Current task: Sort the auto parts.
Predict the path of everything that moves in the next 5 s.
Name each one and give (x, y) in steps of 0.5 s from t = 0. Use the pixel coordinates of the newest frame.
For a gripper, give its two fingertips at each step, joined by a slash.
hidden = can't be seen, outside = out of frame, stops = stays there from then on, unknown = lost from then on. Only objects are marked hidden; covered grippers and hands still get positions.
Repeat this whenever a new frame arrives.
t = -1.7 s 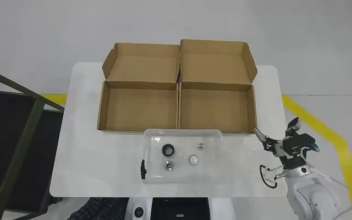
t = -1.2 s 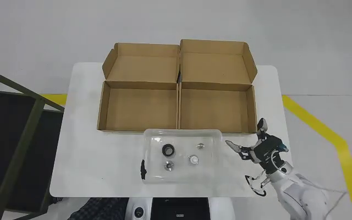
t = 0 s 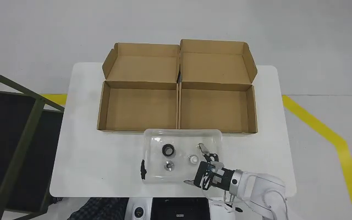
white bottle with teal label: (193, 159) (193, 159) (193, 159) (193, 159) (189, 155) (190, 140) (198, 122) (208, 116) (206, 119) (198, 117) (199, 112)
robot's right gripper: (184, 184)/(198, 145) (187, 174)/(198, 146) (187, 172)/(195, 149) (187, 164)/(191, 154) (184, 159)/(189, 148) (183, 144)/(189, 134) (191, 125)/(198, 114) (205, 121)/(211, 108) (202, 125)/(208, 110) (192, 122)/(199, 110) (193, 114)/(201, 106)

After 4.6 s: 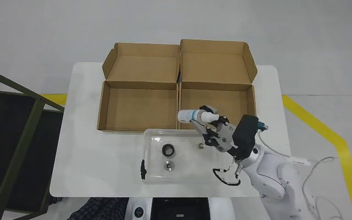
white bottle with teal label: (197, 116) (199, 111) (197, 107) (195, 105) stops
robot's right gripper: (191, 120)/(199, 109) (192, 113)/(200, 105) (191, 108)/(199, 101) (189, 105)/(197, 99) (186, 108)/(198, 98) (181, 114)/(207, 89) (182, 146)/(203, 109) (186, 173)/(197, 134) (191, 172)/(201, 136) (193, 166)/(203, 136) (194, 157)/(201, 140)

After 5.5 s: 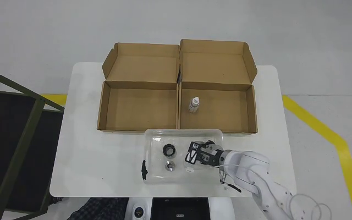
small amber bottle with silver cap: hidden hidden hidden (184, 136) (192, 127) (199, 118) (201, 114) (198, 116) (204, 116) (213, 113) (212, 109)
robot's right gripper: (194, 150)/(196, 145) (184, 153)/(186, 147) (179, 147)/(182, 141) (178, 137)/(181, 131) (189, 119)/(192, 113) (200, 115)/(203, 107) (201, 117)/(205, 109) (194, 119)/(198, 112) (203, 117)/(206, 112) (207, 112)/(211, 108) (206, 107)/(210, 104)

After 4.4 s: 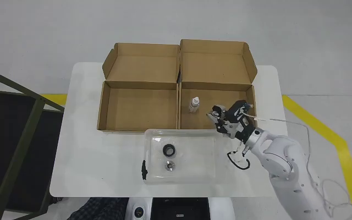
robot's right gripper: (207, 114)/(211, 110) (207, 108)/(211, 104) (204, 108)/(208, 105) (201, 111)/(209, 104) (199, 115)/(222, 92) (190, 135)/(212, 103) (174, 164)/(188, 124) (167, 174)/(178, 135) (166, 169)/(174, 139) (166, 163)/(173, 141) (165, 160)/(171, 142)

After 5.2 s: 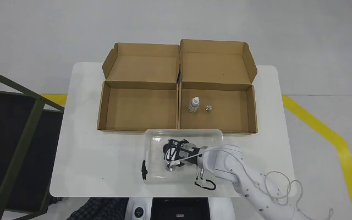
black cylindrical sleeve: (169, 150) (167, 147) (165, 145) (165, 140) (170, 131) (175, 124) (176, 122) (178, 119) (167, 120) (163, 114) (161, 114)
robot's right gripper: (165, 158)/(170, 141) (163, 158)/(167, 142) (161, 155)/(166, 140) (159, 151)/(164, 135) (162, 141)/(169, 122) (169, 132)/(178, 112) (173, 129)/(182, 109) (172, 127)/(181, 108) (158, 132)/(165, 114) (157, 119)/(165, 105) (156, 121)/(163, 107)

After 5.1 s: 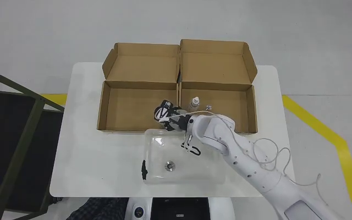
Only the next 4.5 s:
robot's right gripper: (156, 121)/(163, 107) (156, 121)/(162, 108) (156, 123)/(163, 109) (155, 123)/(163, 108) (149, 128)/(161, 99) (158, 159)/(166, 122) (168, 173)/(172, 140) (173, 177)/(175, 147) (173, 179)/(173, 152) (168, 177)/(168, 157)

